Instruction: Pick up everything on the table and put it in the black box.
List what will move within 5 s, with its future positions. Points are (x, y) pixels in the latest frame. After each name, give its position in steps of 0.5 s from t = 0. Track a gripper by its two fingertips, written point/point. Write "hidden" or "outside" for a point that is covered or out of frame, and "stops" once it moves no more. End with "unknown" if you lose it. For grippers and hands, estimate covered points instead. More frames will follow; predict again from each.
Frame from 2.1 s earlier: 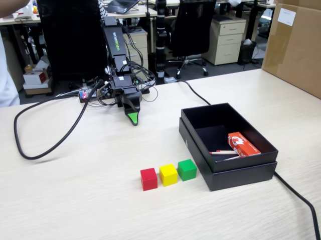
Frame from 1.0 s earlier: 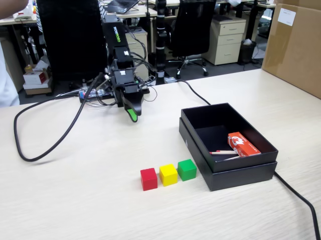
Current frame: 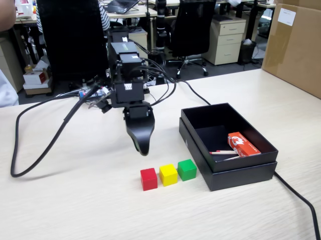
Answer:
red cube: (149, 179) (149, 179) (147, 177) (168, 138) (197, 92) (201, 112) (206, 133) (207, 137) stops
yellow cube: (169, 175) (169, 175) (169, 175) (169, 175) (169, 175) (169, 175) (169, 175) (169, 175) (169, 175) (165, 165) (179, 128)
black robot gripper: (142, 153)/(145, 155) (146, 172)/(150, 183) (147, 173)/(151, 185) (167, 137)/(174, 144) (192, 91)/(204, 93) (186, 101)/(197, 102) (179, 111)/(189, 110) (170, 135)/(178, 137) (167, 166)/(172, 174) (163, 164)/(166, 173) (175, 130)/(181, 136)

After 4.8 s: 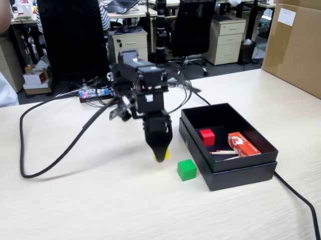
yellow cube: (161, 151) (206, 93) (211, 107) (217, 121) (221, 129) stops
green cube: (187, 170) (187, 170) (187, 170) (187, 170) (187, 170) (186, 168) (182, 157) (178, 146) (208, 100) (209, 122) (208, 126)
black robot gripper: (159, 152)/(160, 161) (200, 95)/(211, 100) (196, 104)/(209, 108) (193, 112)/(206, 116) (187, 124)/(199, 130) (178, 141)/(187, 149) (177, 142)/(186, 150) (175, 144)/(184, 151) (204, 100)/(217, 104) (206, 121)/(219, 127) (199, 116)/(217, 121)

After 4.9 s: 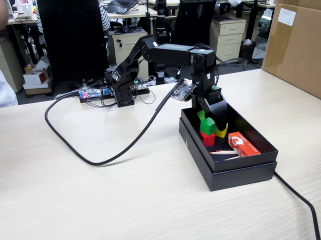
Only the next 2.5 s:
black robot gripper: (204, 122)/(222, 130) (179, 91)/(195, 84) (150, 107)/(158, 100) (133, 119)/(136, 113) (133, 123)/(136, 113) (133, 125)/(136, 112)

